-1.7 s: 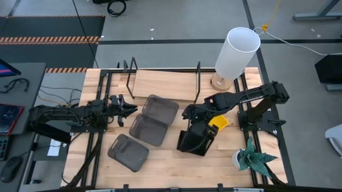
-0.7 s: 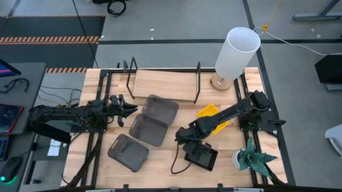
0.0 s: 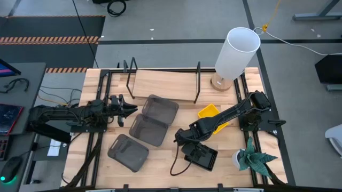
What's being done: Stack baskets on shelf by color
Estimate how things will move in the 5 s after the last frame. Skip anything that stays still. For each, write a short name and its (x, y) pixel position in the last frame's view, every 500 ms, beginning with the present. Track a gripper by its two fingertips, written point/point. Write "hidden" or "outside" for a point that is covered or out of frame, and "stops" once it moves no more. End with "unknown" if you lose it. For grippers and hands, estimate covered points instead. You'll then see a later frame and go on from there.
translucent gray basket: (148, 130) (148, 130) (148, 130) (148, 130) (148, 130) (148, 127) (151, 121) (154, 114) (158, 109) (163, 108) (165, 102)
small black basket: (201, 156) (189, 147) (184, 143) stops
robot's right gripper: (190, 151)/(187, 148) (183, 138)/(180, 135) (173, 134)/(171, 131) (164, 141)/(161, 137) (164, 140)/(159, 135) (162, 137)/(162, 137) (164, 136)/(164, 136) (170, 125)/(170, 125) (177, 117)/(177, 117) (182, 114)/(182, 114) (182, 111)/(182, 111)

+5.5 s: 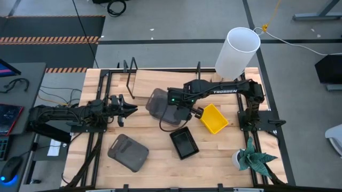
robot's left gripper: (138, 107)/(138, 109) (138, 107)/(138, 109) (138, 107)/(138, 109) (138, 107)/(138, 109) (138, 107)/(138, 109) (138, 107)/(138, 109) (137, 105)/(137, 107) (136, 103)/(136, 105) (136, 125)/(136, 126) (137, 138)/(136, 141) (135, 137)/(135, 143)
robot's right gripper: (182, 114)/(182, 114) (181, 115)/(181, 115) (182, 115)/(180, 113) (171, 128)/(169, 126) (164, 143)/(162, 140) (174, 138)/(173, 135) (186, 124)/(185, 120) (198, 124)/(197, 121) (199, 121)/(198, 118) (199, 115)/(198, 111) (199, 113)/(198, 110)

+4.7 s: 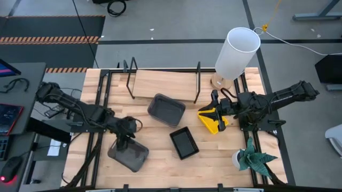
translucent gray basket: (128, 153) (128, 153) (128, 154) (133, 152) (141, 140) (156, 113) (161, 105) (162, 107) (161, 110) stops
robot's left gripper: (135, 138)/(135, 143) (135, 138)/(134, 145) (133, 140)/(133, 142) (132, 141)/(132, 141) (139, 129)/(139, 129) (155, 99)/(155, 99) (163, 87)/(163, 88) (162, 90)/(162, 90) (160, 95)/(159, 97) (161, 90)/(160, 94) (159, 93)/(159, 95)

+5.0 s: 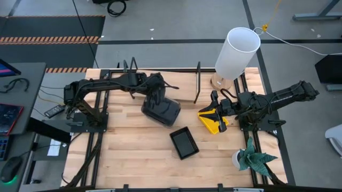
translucent gray basket: (161, 111) (164, 111) (161, 113) (161, 113) (161, 113) (161, 113) (161, 113) (161, 113) (158, 110) (155, 107) (156, 91)
translucent gray basket: (161, 111) (164, 111) (161, 113) (161, 113) (161, 113) (161, 113) (161, 113) (161, 113) (158, 109) (155, 106) (156, 91)
translucent gray basket: (161, 109) (164, 109) (161, 111) (161, 111) (161, 111) (161, 111) (161, 111) (161, 112) (158, 109) (155, 106) (156, 90)
robot's left gripper: (159, 93)/(159, 95) (159, 95)/(159, 95) (156, 98)/(156, 98) (155, 95)/(155, 99) (144, 105)/(141, 108) (147, 108)/(141, 110) (149, 112)/(144, 112) (148, 115)/(146, 116) (147, 122)/(146, 123) (146, 123)/(146, 123) (151, 107)/(151, 107)

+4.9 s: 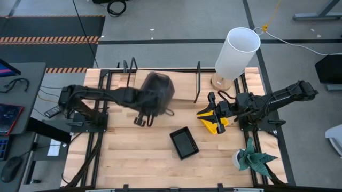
translucent gray basket: (157, 92) (152, 88) (148, 84) (143, 80) stops
translucent gray basket: (157, 92) (152, 88) (148, 84) (143, 79) stops
translucent gray basket: (157, 91) (152, 87) (148, 82) (143, 78) stops
small black basket: (184, 143) (184, 143) (184, 143) (184, 143) (184, 143) (184, 143) (184, 143) (184, 143) (184, 143) (183, 143) (171, 129)
robot's left gripper: (152, 110)/(152, 111) (148, 94)/(148, 94) (145, 96)/(145, 97) (143, 93)/(143, 96) (143, 90)/(143, 96) (149, 90)/(149, 97) (167, 109)/(168, 115) (172, 125)/(173, 131) (181, 133)/(181, 140) (178, 137)/(177, 142) (168, 118)/(167, 122)

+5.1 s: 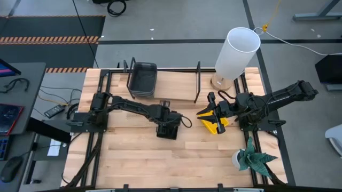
small black basket: (168, 125) (168, 125) (168, 125) (169, 123) (167, 119) (166, 116) (169, 104) (167, 91) (167, 87) (166, 82) (166, 82)
robot's left gripper: (166, 115)/(166, 119) (167, 127)/(166, 133) (170, 133)/(170, 142) (168, 131)/(168, 136) (167, 130)/(167, 131) (166, 126)/(166, 127) (169, 116)/(169, 117) (168, 100)/(168, 101) (167, 93)/(167, 93) (163, 93)/(164, 94) (162, 91)/(163, 95)

